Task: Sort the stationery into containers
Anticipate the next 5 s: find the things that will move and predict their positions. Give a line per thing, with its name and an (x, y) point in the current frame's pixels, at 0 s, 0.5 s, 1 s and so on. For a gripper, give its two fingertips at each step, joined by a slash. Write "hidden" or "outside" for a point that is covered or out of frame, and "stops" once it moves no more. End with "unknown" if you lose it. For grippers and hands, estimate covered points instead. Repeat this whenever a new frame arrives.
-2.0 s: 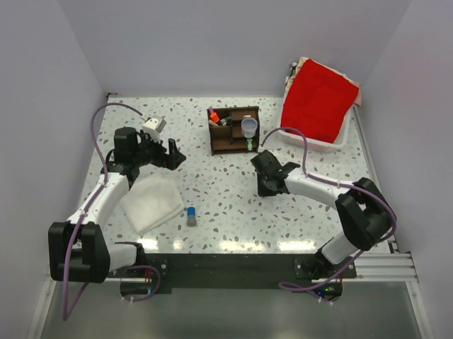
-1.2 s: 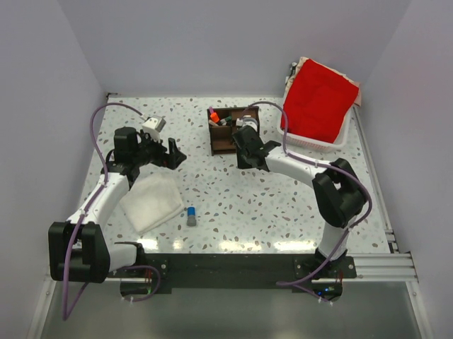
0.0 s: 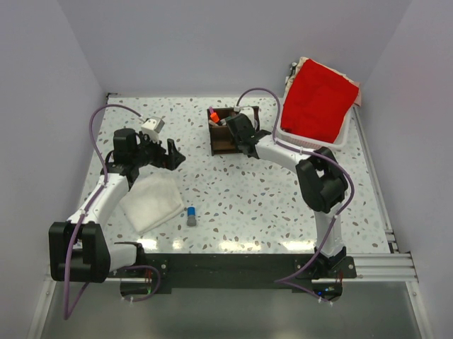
blue and grey glue stick: (191, 216) (191, 216) (191, 216) (191, 216) (191, 216) (191, 216) (191, 216) (193, 212) (198, 203) hidden hidden
left gripper: (185, 158)/(171, 140) (185, 158)/(171, 140) (185, 160)/(171, 141) (172, 157)/(157, 139) (154, 153)/(139, 137) (154, 156)/(138, 141) (154, 157)/(139, 142) (158, 158)/(144, 142) (163, 158)/(149, 141) (166, 159)/(152, 141) (168, 161)/(155, 142)
right gripper: (239, 146)/(246, 146) (240, 144)/(247, 144) (239, 145)/(248, 145) (220, 180)/(232, 177) (193, 203)/(207, 199) (187, 206)/(201, 203) (186, 210)/(199, 207) (187, 207)/(198, 204) (192, 199)/(201, 196) (208, 165)/(217, 163) (225, 131)/(232, 130)

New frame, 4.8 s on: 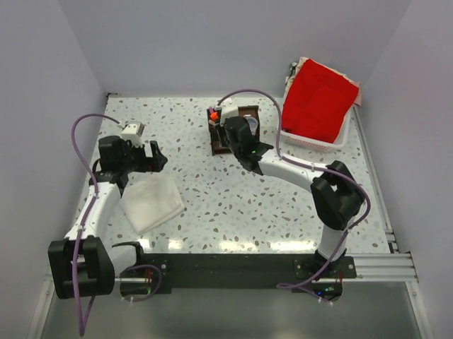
blue and grey glue stick: hidden hidden hidden (236, 136) (235, 168) (223, 177) (216, 182) (218, 189) (219, 194) (219, 194) hidden
left gripper: (167, 160)/(154, 141) (169, 161)/(156, 142) (170, 156)/(156, 136) (185, 129)/(169, 110) (184, 142)/(169, 124) (184, 155)/(169, 136) (184, 164)/(170, 144) (185, 169)/(171, 149) (182, 166)/(168, 148) (174, 157)/(159, 139) (164, 150)/(147, 136)
right gripper: (220, 138)/(228, 137) (230, 123)/(238, 122) (239, 120)/(247, 118) (235, 131)/(241, 127) (233, 170)/(238, 164) (220, 180)/(226, 174) (213, 184)/(220, 178) (213, 191)/(222, 183) (210, 177)/(221, 168) (202, 169)/(223, 174) (213, 194)/(229, 202)

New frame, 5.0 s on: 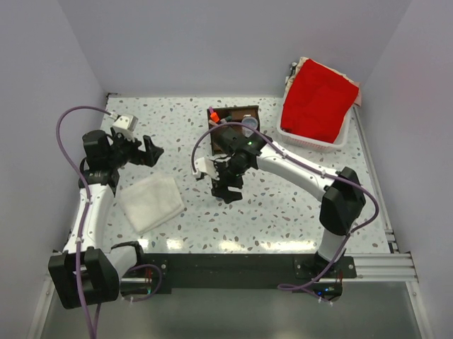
blue and grey glue stick: hidden hidden (219, 194) (219, 194) (219, 194) (216, 177) (224, 143) (236, 125) (237, 128) stops
right gripper: (213, 194)/(229, 203) (207, 193)/(223, 200) (208, 191)/(224, 196) (212, 190)/(224, 193) (215, 190)/(224, 191) (211, 174)/(220, 175) (220, 140)/(229, 142) (232, 122)/(240, 125) (233, 126)/(242, 128) stops

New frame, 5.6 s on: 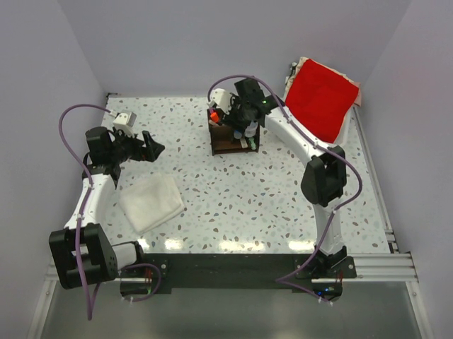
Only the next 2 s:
left gripper: (165, 147)/(145, 131) (165, 147)/(146, 131) (165, 147)/(146, 130) (166, 143)/(146, 126) (169, 125)/(153, 109)
right gripper: (233, 126)/(242, 129) (231, 126)/(243, 130) (229, 125)/(245, 130) (241, 126)/(255, 127) (291, 135)/(291, 105)

